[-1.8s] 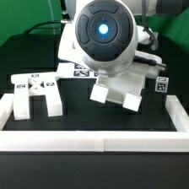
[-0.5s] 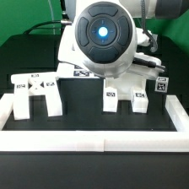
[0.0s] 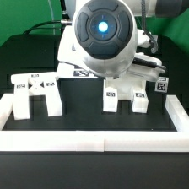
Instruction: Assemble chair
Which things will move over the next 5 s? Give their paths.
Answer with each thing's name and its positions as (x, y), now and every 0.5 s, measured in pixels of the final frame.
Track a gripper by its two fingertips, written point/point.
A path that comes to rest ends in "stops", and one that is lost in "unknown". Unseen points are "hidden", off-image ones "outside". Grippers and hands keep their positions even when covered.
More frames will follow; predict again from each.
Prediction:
gripper: (97, 64)/(125, 70) (99, 69)/(128, 75) (94, 70)/(124, 75) (94, 77)/(125, 79) (69, 76)/(100, 76) (63, 82)/(94, 82) (47, 83)/(77, 82) (41, 85)/(71, 82) (43, 90)/(72, 86) (42, 91)/(70, 88) (38, 99)/(67, 95)

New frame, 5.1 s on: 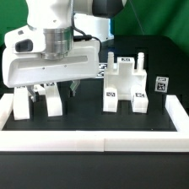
white chair backrest: (37, 93) (37, 93) (37, 93) (36, 93) (36, 94) (42, 85) (44, 82) (42, 88) (42, 95) (41, 98) (41, 98)
gripper: (38, 100)/(67, 96) (38, 106)/(66, 102) (37, 106)/(64, 102) (42, 105)/(60, 103) (46, 105)/(59, 103) (49, 96)/(62, 94) (53, 83)/(67, 81) (52, 88)/(65, 87) (44, 89)/(72, 86) (43, 90)/(72, 87) (42, 104)/(70, 99)

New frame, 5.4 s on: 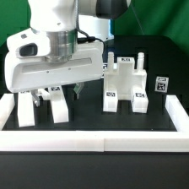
white chair backrest: (41, 98) (41, 98) (41, 98) (40, 99) (38, 99) (41, 92) (47, 80) (56, 67) (80, 49) (99, 43) (110, 43)
gripper: (42, 104)/(70, 99) (44, 110)/(72, 105) (45, 112)/(73, 107) (50, 111)/(67, 108) (53, 111)/(65, 108) (53, 100)/(66, 99) (64, 80)/(77, 78) (64, 81)/(78, 79) (90, 60)/(104, 60) (106, 54)/(120, 53) (120, 53)/(134, 53)

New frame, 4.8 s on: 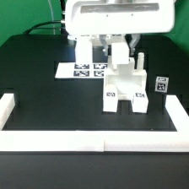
white chair seat with legs: (126, 84) (126, 84) (126, 84) (126, 84) (126, 84) (125, 84) (125, 84) (124, 84) (123, 84) (122, 84) (122, 83)
white chair backrest: (101, 43) (123, 42) (125, 44) (127, 45) (127, 45) (127, 46) (126, 49) (125, 52) (124, 56) (122, 61) (122, 62)
gripper: (108, 54)/(122, 54) (135, 53)/(149, 52) (134, 54)/(148, 53) (136, 56)/(150, 56) (137, 56)/(150, 56) (137, 56)/(150, 55) (136, 59)/(149, 59) (135, 60)/(148, 60) (133, 66)/(146, 66) (131, 74)/(144, 74) (131, 74)/(144, 74)

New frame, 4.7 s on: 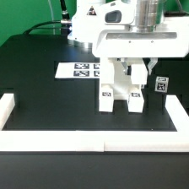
white chair seat with legs: (121, 84) (122, 83) (120, 80) (120, 79) (120, 76) (120, 74) stops
gripper: (131, 74)/(144, 74) (127, 74)/(147, 74) (123, 74)/(152, 74) (123, 74)/(152, 74) (124, 69)/(153, 68) (126, 57)/(156, 56) (126, 53)/(156, 52) (122, 49)/(152, 48) (113, 43)/(142, 42) (111, 40)/(140, 39) (109, 42)/(138, 41)

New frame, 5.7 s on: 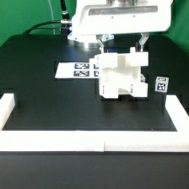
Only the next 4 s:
white chair seat with legs: (123, 75) (123, 83) stops
gripper: (107, 52)/(136, 51) (111, 63)/(139, 61) (114, 66)/(144, 64) (121, 54)/(151, 53) (138, 45)/(168, 45) (144, 46)/(174, 47) (160, 46)/(187, 50) (160, 62)/(187, 67) (159, 65)/(187, 69)

